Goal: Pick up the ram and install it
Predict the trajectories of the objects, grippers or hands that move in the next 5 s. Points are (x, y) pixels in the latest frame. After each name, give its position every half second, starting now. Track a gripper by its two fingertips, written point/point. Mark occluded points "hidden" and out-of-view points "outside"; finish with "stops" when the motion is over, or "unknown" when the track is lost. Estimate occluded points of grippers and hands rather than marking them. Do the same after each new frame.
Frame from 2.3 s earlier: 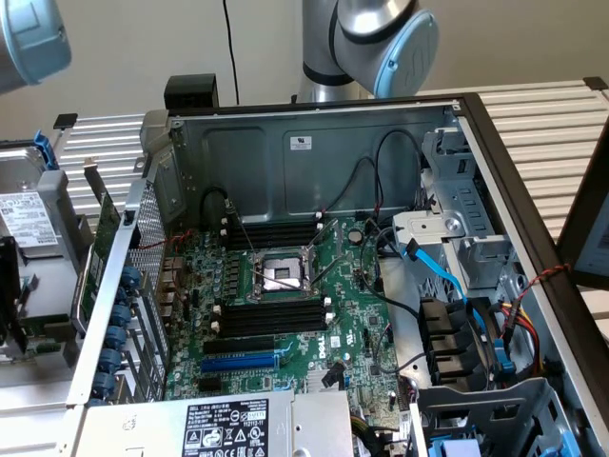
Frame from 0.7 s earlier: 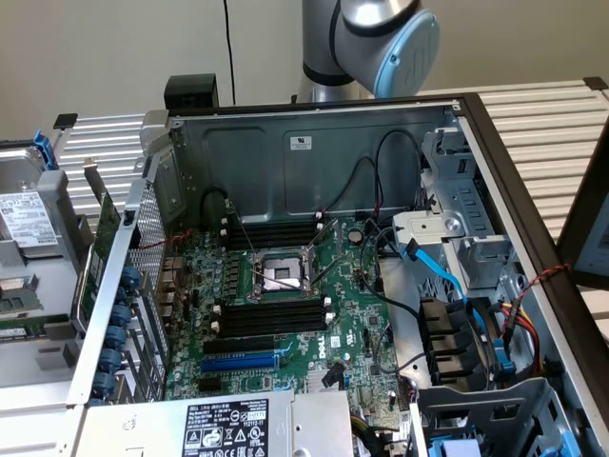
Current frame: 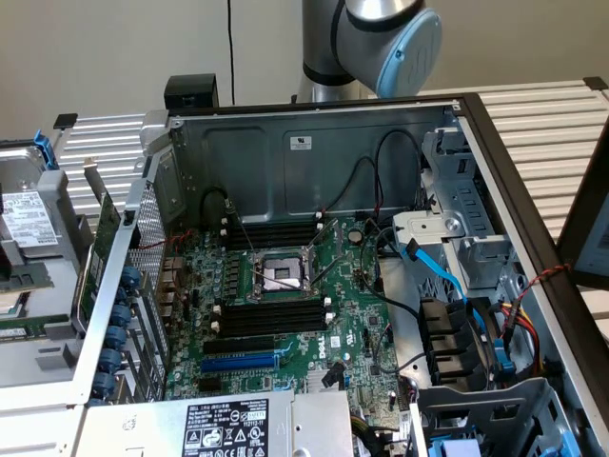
green RAM stick: (0, 279) (0, 261) (2, 240) (5, 218) (21, 202) (36, 187) (52, 171) (72, 161) (98, 160) (124, 158) (150, 156)
black two-finger gripper: (1, 280)/(4, 274) (6, 263)/(9, 257) (14, 242)/(16, 236) (22, 219)/(25, 213) (38, 203)/(41, 197) (54, 186)/(57, 180) (70, 170)/(73, 164) (91, 159)/(93, 154) (118, 158)/(120, 152) (144, 157)/(146, 151) (171, 155)/(173, 149)

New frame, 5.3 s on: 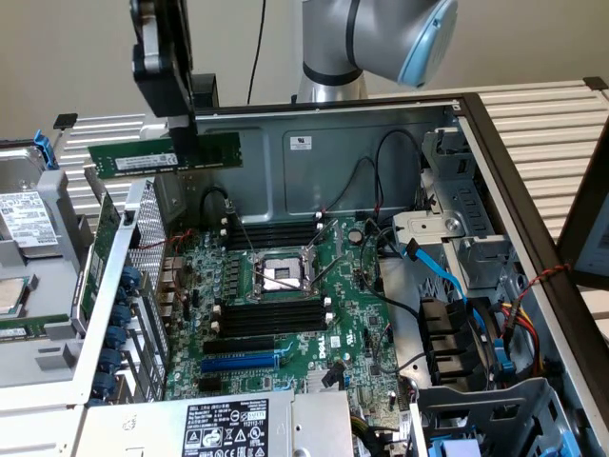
green RAM stick: (166, 155) (191, 154) (214, 150) (227, 140) (238, 134) (248, 130) (257, 135) (266, 139) (273, 145) (272, 155) (272, 162)
black two-finger gripper: (187, 154)/(188, 149) (213, 153)/(214, 147) (235, 149)/(236, 144) (247, 140)/(248, 134) (257, 134)/(258, 129) (267, 131)/(268, 126) (277, 135)/(277, 130) (286, 140)/(286, 134) (293, 145)/(293, 139) (291, 154)/(291, 149) (291, 161)/(291, 156)

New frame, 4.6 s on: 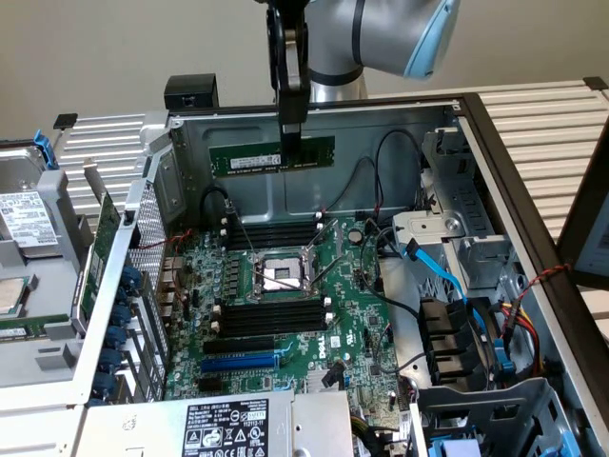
green RAM stick: (272, 157) (272, 164) (272, 171) (272, 179) (271, 187) (271, 195) (271, 209) (270, 223) (271, 234) (272, 242) (273, 251)
black two-finger gripper: (291, 156)/(291, 150) (291, 163)/(291, 157) (290, 170)/(290, 164) (289, 179)/(289, 173) (288, 187)/(288, 181) (288, 194)/(288, 188) (287, 208)/(287, 202) (287, 222)/(287, 216) (287, 233)/(287, 228) (288, 241)/(288, 236) (289, 250)/(289, 245)

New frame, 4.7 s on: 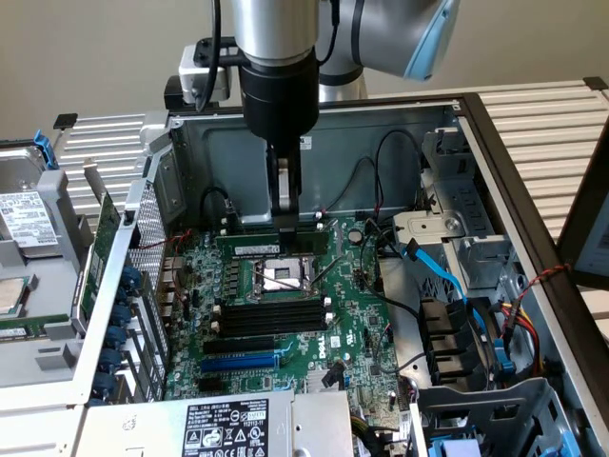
green RAM stick: (272, 246) (274, 255) (275, 263) (275, 268) (273, 274) (273, 278) (273, 282) (273, 285) (272, 288) (272, 291) (272, 294)
black two-finger gripper: (288, 245)/(288, 239) (290, 254)/(290, 249) (290, 262)/(290, 256) (290, 267)/(290, 261) (289, 273)/(289, 267) (288, 278)/(288, 272) (288, 281)/(288, 276) (288, 284)/(288, 279) (288, 287)/(288, 282) (287, 290)/(287, 285) (287, 293)/(287, 288)

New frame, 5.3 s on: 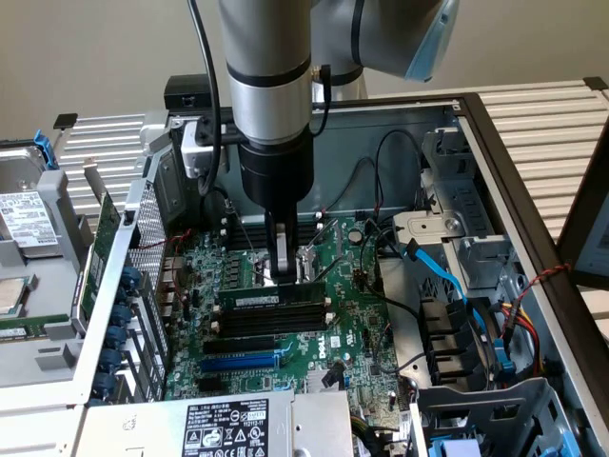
green RAM stick: (272, 296) (272, 298) (271, 300) (271, 301) (270, 303) (271, 304) stops

